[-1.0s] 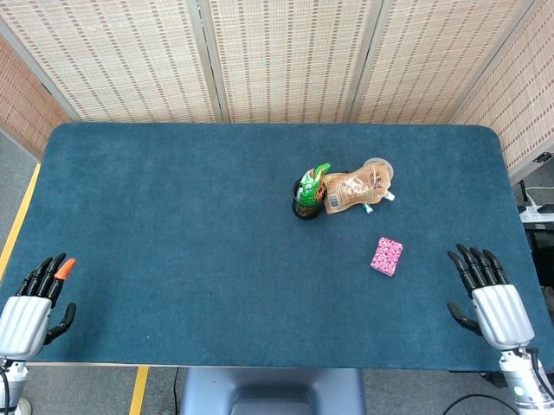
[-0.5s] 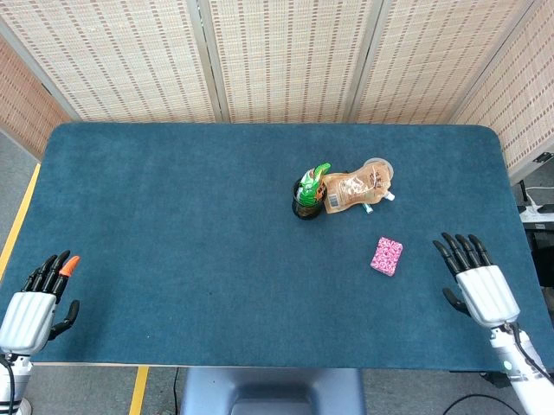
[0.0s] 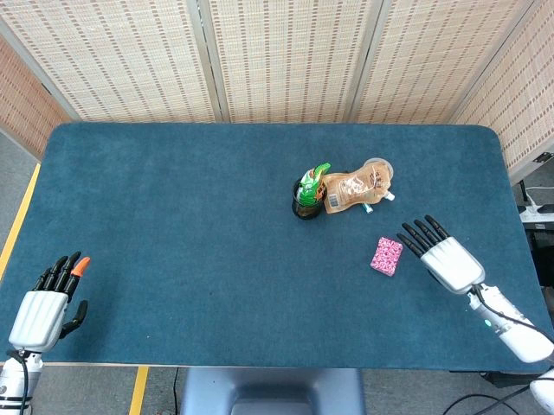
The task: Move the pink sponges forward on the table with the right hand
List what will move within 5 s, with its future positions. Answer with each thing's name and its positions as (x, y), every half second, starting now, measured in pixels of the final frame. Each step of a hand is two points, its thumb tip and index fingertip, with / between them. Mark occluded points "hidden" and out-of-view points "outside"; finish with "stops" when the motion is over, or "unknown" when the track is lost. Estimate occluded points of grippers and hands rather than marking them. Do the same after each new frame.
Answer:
pink patterned sponge: (387, 256) (387, 256) (387, 256) (387, 256) (387, 256) (387, 256) (387, 256) (387, 257) (386, 257) (369, 273) (352, 290)
right robot hand: (424, 267)/(397, 234) (396, 264)/(376, 241) (389, 264)/(369, 246) (388, 262)/(367, 244) (390, 262)/(370, 247) (390, 262)/(373, 249) (390, 262)/(372, 250) (390, 262)/(372, 250) (390, 262)/(371, 248) (373, 278)/(352, 265) (359, 293)/(335, 283)

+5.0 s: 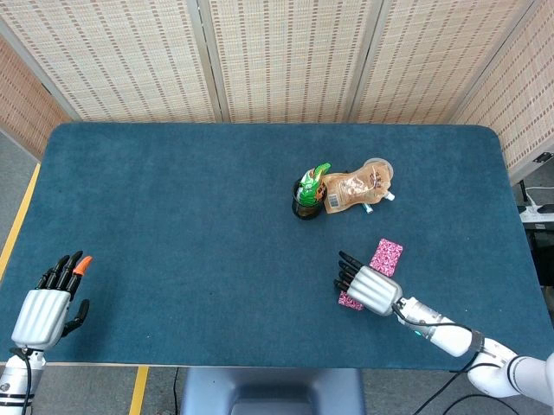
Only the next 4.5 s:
pink patterned sponge: (386, 258) (386, 258) (386, 258) (386, 258) (386, 258) (386, 259) (386, 260) (385, 267) (384, 283) (386, 304)
left robot hand: (87, 300)/(91, 257) (87, 301)/(91, 259) (88, 301)/(93, 259) (90, 302)/(94, 259) (90, 302)/(95, 259) (88, 302)/(92, 259) (89, 302)/(94, 259) (91, 303)/(97, 260) (97, 304)/(104, 263) (105, 307)/(115, 266)
right robot hand: (359, 293)/(335, 283) (360, 284)/(337, 264) (379, 269)/(357, 250) (388, 263)/(366, 247) (388, 264)/(368, 252) (388, 264)/(369, 255) (387, 265)/(368, 255) (387, 271)/(367, 262) (387, 287)/(366, 278) (390, 307)/(367, 300)

